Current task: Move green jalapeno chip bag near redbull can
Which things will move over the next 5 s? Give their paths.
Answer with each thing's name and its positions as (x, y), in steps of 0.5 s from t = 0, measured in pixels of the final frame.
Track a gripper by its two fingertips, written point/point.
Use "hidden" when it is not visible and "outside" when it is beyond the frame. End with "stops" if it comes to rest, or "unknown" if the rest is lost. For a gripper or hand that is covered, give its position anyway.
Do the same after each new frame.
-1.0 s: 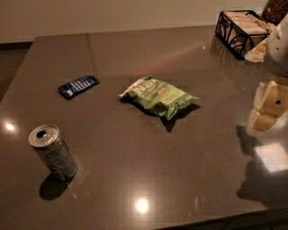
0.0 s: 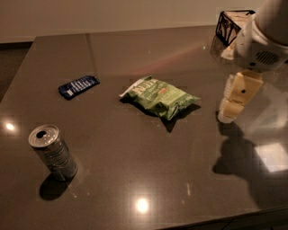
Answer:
green jalapeno chip bag: (159, 97) (159, 97) (159, 97) (159, 97) (158, 95) (154, 96) (149, 105) (138, 114) (121, 134) (113, 147) (110, 155)
robot gripper: (224, 120)/(226, 95) (206, 120)/(208, 94) (188, 119)/(191, 94) (173, 121)/(175, 95) (166, 120)/(169, 95) (161, 116)/(164, 96) (158, 114)/(159, 102) (151, 120)/(151, 110) (136, 136)/(136, 125) (129, 148)/(129, 136) (126, 154)/(126, 141)

